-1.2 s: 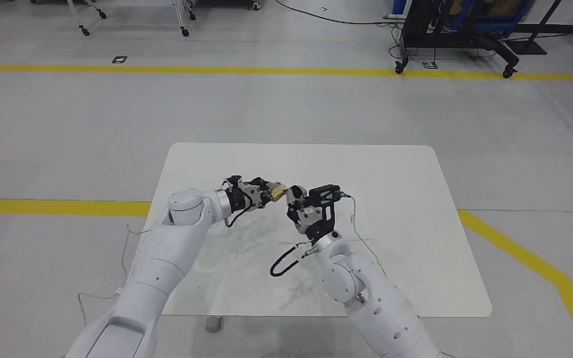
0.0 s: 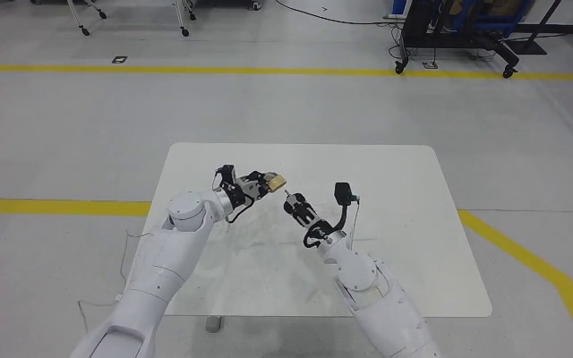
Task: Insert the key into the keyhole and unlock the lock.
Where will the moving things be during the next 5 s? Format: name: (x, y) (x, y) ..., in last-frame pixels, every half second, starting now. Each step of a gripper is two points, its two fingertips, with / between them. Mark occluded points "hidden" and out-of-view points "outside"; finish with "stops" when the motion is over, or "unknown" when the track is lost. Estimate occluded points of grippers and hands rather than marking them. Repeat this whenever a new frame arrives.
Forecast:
small metal key: (288, 193) (287, 192) (286, 191) (286, 190) (284, 186) stops
robot's right gripper: (288, 196)/(289, 196) (286, 192)/(286, 192) (284, 192)/(284, 192) (282, 185)/(290, 196) (284, 180)/(298, 202) (297, 170)/(297, 185) (286, 173)/(286, 173) (285, 174)/(285, 174) (291, 175)/(285, 188) (289, 177)/(284, 187) (286, 177)/(282, 184)

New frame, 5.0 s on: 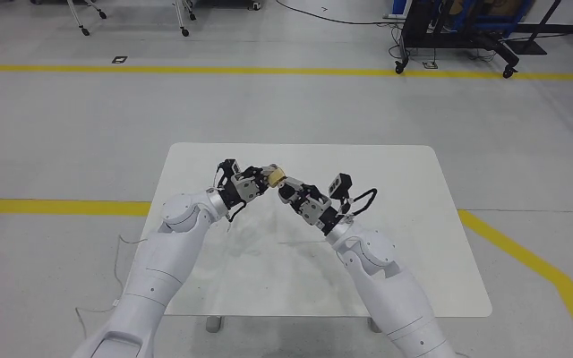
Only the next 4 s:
brass padlock: (274, 174) (275, 173) (276, 172) (277, 171) (282, 182) (287, 193) (302, 220) (297, 217) (297, 217)
small metal key: (281, 183) (282, 182) (283, 182) (284, 182) (286, 195) (288, 209) (304, 234) (301, 228) (301, 228)
robot's left gripper: (280, 168)/(280, 168) (281, 169)/(281, 168) (282, 167)/(282, 167) (280, 166)/(280, 166) (278, 164)/(277, 163) (295, 184)/(295, 184) (303, 212)/(306, 210) (281, 202)/(301, 184) (236, 150)/(262, 150)
robot's right gripper: (286, 177)/(282, 184) (281, 181)/(281, 182) (287, 180)/(286, 180) (285, 179)/(285, 179) (290, 175)/(282, 191) (341, 164)/(332, 188) (342, 164)/(333, 187) (342, 164)/(333, 187) (402, 137)/(397, 151)

